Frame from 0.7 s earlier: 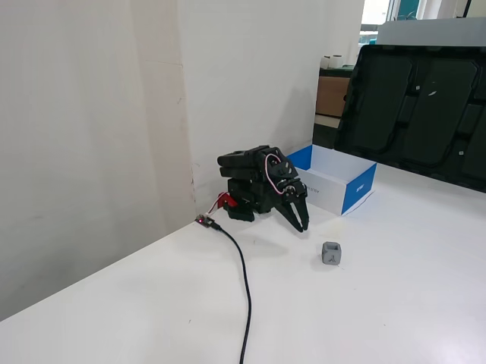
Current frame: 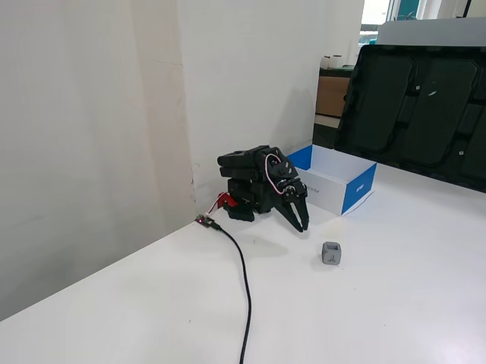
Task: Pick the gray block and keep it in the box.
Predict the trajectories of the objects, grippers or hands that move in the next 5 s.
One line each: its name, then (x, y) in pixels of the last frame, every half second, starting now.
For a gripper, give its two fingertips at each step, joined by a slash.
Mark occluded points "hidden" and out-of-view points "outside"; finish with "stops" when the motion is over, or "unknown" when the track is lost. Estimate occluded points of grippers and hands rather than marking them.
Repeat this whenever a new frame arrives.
gray block: (331, 253) (331, 253) (331, 253) (331, 253) (331, 253) (331, 253) (331, 253) (331, 253) (331, 253) (337, 247) (361, 213)
gripper: (304, 231)/(304, 231) (304, 231)/(304, 231) (307, 229)/(307, 229) (309, 225)/(309, 225) (318, 217)/(319, 217) (321, 227)/(338, 227) (318, 240)/(344, 243) (320, 249)/(346, 253) (320, 255)/(339, 258) (324, 255)/(337, 258) (356, 220)/(370, 221)

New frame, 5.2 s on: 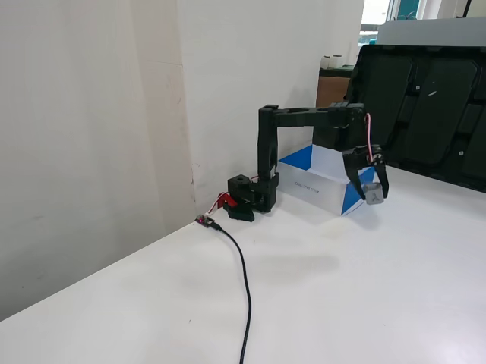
gray block: (373, 193) (352, 164) (333, 159) (323, 177) (323, 177) hidden (323, 177) stops
gripper: (366, 199)/(380, 198) (349, 152)/(360, 148) (329, 155)/(343, 150) (331, 161)/(335, 160) (344, 194)/(344, 194) (328, 222)/(328, 222) (321, 223)/(321, 223) (317, 224)/(317, 224) (308, 229)/(308, 229) stops

